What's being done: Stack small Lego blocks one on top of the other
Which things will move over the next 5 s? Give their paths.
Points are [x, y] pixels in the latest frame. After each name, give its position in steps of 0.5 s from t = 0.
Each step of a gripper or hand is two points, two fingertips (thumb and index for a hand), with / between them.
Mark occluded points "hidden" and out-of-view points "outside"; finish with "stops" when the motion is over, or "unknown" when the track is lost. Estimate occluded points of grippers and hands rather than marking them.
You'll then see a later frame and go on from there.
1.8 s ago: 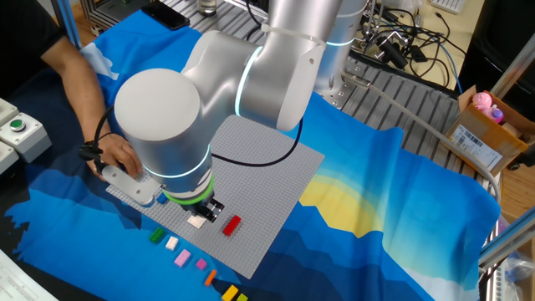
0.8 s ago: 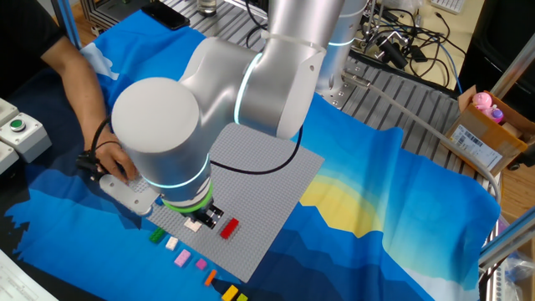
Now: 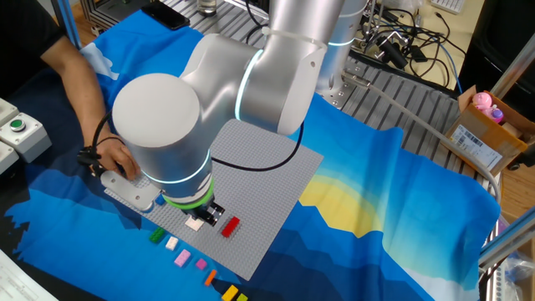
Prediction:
gripper: [201, 217]/[201, 217] [198, 216]/[198, 216] [196, 219]/[196, 219] [197, 214]/[197, 214] [203, 215]/[203, 215] [203, 210]/[203, 210] [196, 206]/[196, 206] [188, 223]/[179, 217] [177, 230]/[163, 220] [168, 230]/[154, 220] [165, 230]/[151, 220]

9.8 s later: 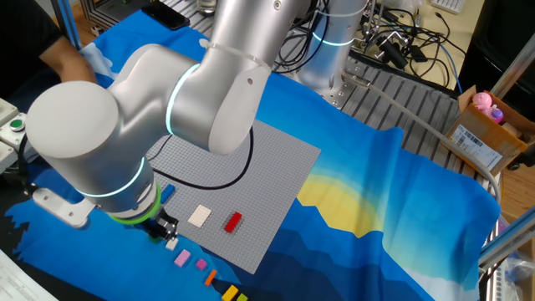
green Lego brick: [157, 235] [156, 232] [160, 226] [177, 213] [186, 208] stops
human hand: outside outside outside outside [109, 173]/[130, 171] [119, 172]/[147, 171] [126, 172]/[157, 171] stops
gripper: [166, 237]/[152, 228] [161, 234]/[156, 231] [165, 224]/[160, 221] [188, 209]/[184, 206] [187, 209]/[182, 207] [188, 208]/[184, 205] [189, 208]/[184, 206] [190, 209]/[185, 206] [190, 209]/[186, 207] [191, 210]/[186, 207] [195, 210]/[181, 202]

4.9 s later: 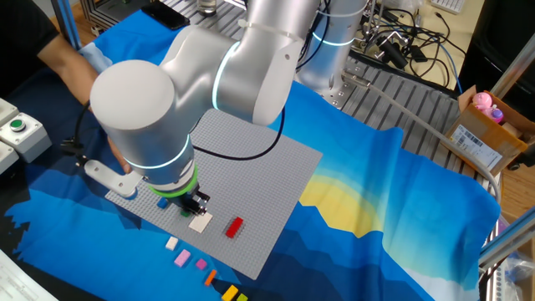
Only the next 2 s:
gripper: [194, 212]/[181, 205] [194, 207]/[183, 201] [190, 206]/[190, 206] [190, 207]/[190, 207] [191, 190]/[191, 190]

